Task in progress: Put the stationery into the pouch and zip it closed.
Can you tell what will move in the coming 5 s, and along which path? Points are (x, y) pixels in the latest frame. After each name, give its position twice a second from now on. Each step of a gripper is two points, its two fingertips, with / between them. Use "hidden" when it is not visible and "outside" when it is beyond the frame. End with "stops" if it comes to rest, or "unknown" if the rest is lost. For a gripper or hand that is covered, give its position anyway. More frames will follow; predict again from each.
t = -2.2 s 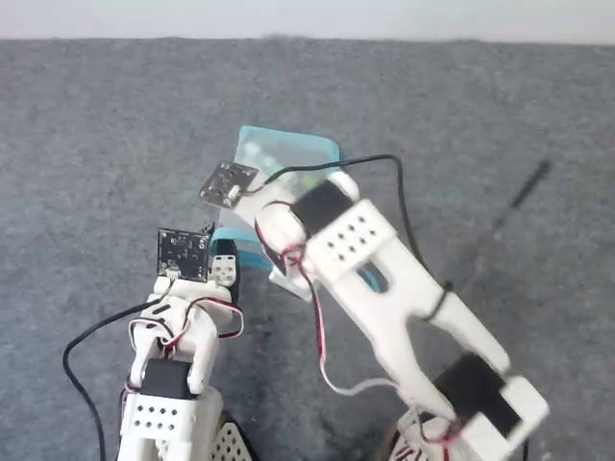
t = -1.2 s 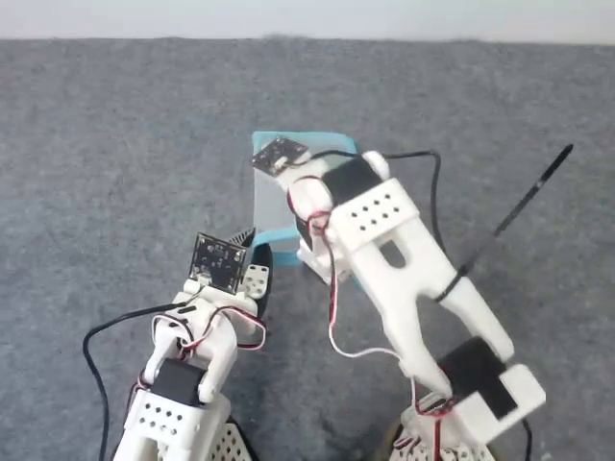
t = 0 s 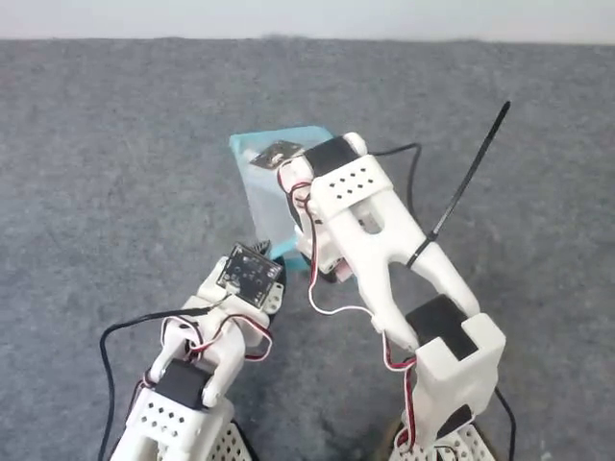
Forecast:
blue mesh zipper pouch: (299, 194) (296, 192) (300, 194) (301, 194) (314, 203) (311, 207) (306, 207) (309, 206) (307, 206) (303, 193) (299, 192)
green and white glue stick: (273, 163) (267, 165) hidden (274, 163) (294, 167) (301, 170) (299, 170) (302, 169) (304, 170) (284, 163) (276, 162)
left gripper: (271, 241)/(280, 252) (272, 243)/(281, 253) (271, 241)/(280, 252) (273, 241)/(281, 252) (267, 244)/(276, 254) (252, 242)/(260, 250) (244, 239)/(251, 246) (250, 232)/(257, 240) (245, 230)/(253, 237) (247, 230)/(256, 238) (249, 230)/(258, 239)
right gripper: (286, 197)/(297, 191) (295, 179)/(307, 174) (272, 188)/(298, 174) (281, 180)/(311, 163) (322, 213)/(354, 195) (340, 240)/(371, 223) (337, 246)/(367, 229) (327, 255)/(352, 239) (330, 246)/(340, 238) (325, 221)/(335, 215) (325, 219)/(336, 213)

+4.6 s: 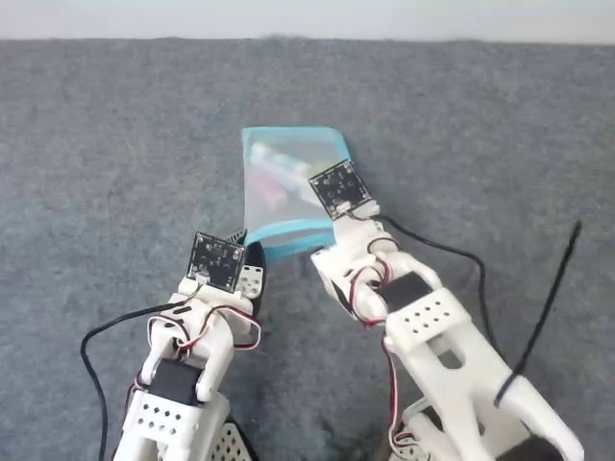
blue mesh zipper pouch: (302, 190) (299, 192) (329, 209) (336, 216) (327, 207) (321, 202) (321, 202) (321, 202) (321, 201) (321, 199) (318, 196)
pink eraser: (267, 188) (265, 189) (298, 192) (307, 194) (296, 192) (289, 190) stops
green and white glue stick: (281, 161) (275, 162) (319, 172) (330, 177) (313, 171) (303, 168) stops
left gripper: (248, 230)/(257, 238) (250, 230)/(258, 239) (253, 234)/(261, 241) (257, 235)/(264, 243) (261, 234)/(269, 242) stops
right gripper: (324, 216)/(334, 210) (326, 220)/(336, 214) (294, 243)/(304, 236) (294, 257)/(308, 245) (322, 255)/(343, 238) (351, 242)/(381, 215) (328, 244)/(364, 216) (313, 247)/(359, 218) (324, 249)/(391, 219) (318, 241)/(383, 202) (319, 230)/(359, 205)

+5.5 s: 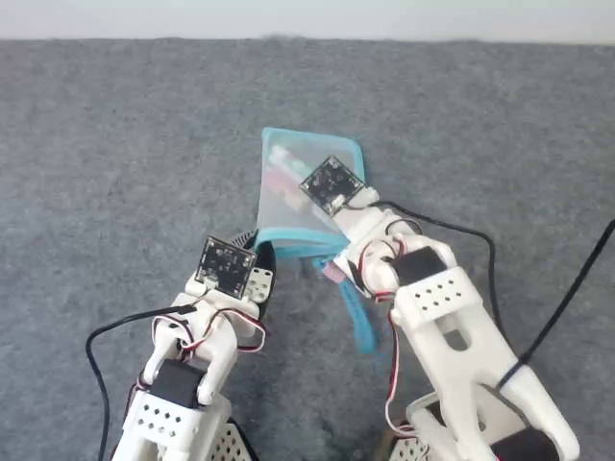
blue mesh zipper pouch: (312, 194) (309, 134) (306, 157) (298, 168) (290, 179) stops
pink eraser: (284, 188) (300, 109) (291, 134) (282, 146) (274, 159) (272, 163) stops
green and white glue stick: (296, 167) hidden hidden hidden (293, 152) stops
left gripper: (259, 230)/(267, 237) (235, 224)/(273, 231) (272, 237)/(307, 253) (275, 243)/(313, 266) (279, 249)/(319, 280) (269, 242)/(299, 267) (255, 233)/(273, 248) (238, 226)/(249, 234) (225, 224)/(236, 230) (226, 224)/(238, 231) (231, 225)/(242, 232)
right gripper: (324, 215)/(335, 206) (310, 165)/(322, 158) (307, 186)/(319, 180) (303, 199)/(314, 191) (298, 211)/(309, 203) (302, 212)/(314, 204) (309, 210)/(321, 203) (335, 204)/(354, 193) (357, 203)/(388, 186) (323, 224)/(364, 197) (277, 252)/(340, 206)

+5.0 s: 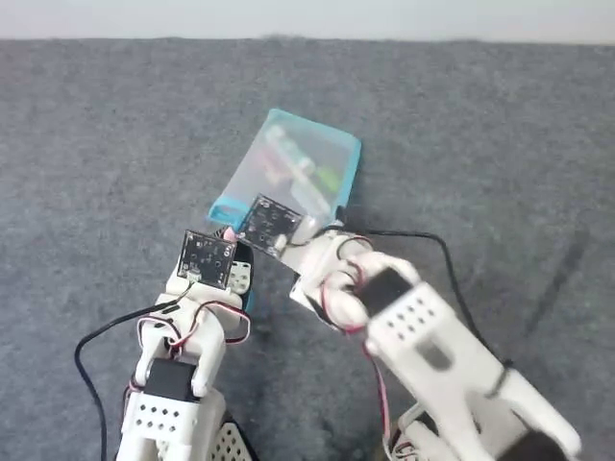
blue mesh zipper pouch: (286, 181) (286, 181) (290, 174) (320, 168) (352, 166) (369, 182) (387, 198) stops
pink eraser: (274, 165) (274, 164) (275, 163) (299, 160) (326, 161) (346, 171) (366, 182) stops
green and white glue stick: (291, 150) (291, 150) hidden hidden (340, 145) (362, 152) (384, 160) stops
left gripper: (231, 225)/(242, 232) (231, 225)/(243, 232) (232, 225)/(245, 233) (238, 226)/(250, 234) (243, 227)/(258, 236) (243, 227)/(271, 237) (243, 226)/(284, 239) (222, 222)/(271, 230) (195, 217)/(252, 218) (225, 227)/(279, 231) (207, 274)/(259, 272)
right gripper: (277, 252)/(340, 206) (262, 219)/(322, 180) (280, 192)/(301, 179) (324, 179)/(336, 172) (363, 173)/(377, 166) (360, 181)/(385, 170) (357, 189)/(394, 174) (389, 227)/(427, 214) (430, 273)/(465, 263) (442, 283)/(469, 279) (445, 303)/(465, 301)

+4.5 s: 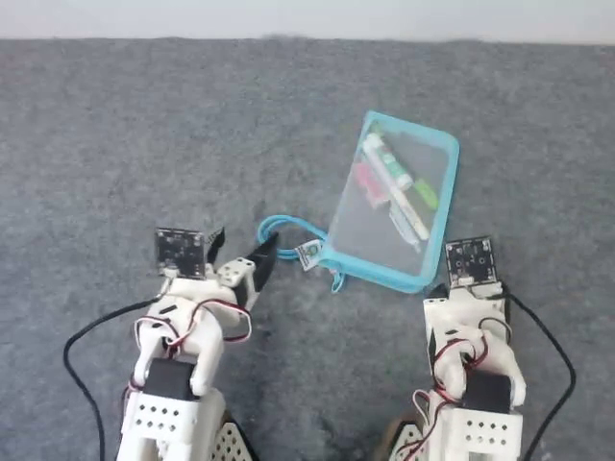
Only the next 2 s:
left gripper: (225, 227)/(279, 231) (207, 274)/(259, 272) (187, 277)/(238, 269) stops
right gripper: (442, 283)/(469, 279) (445, 303)/(465, 301) stops

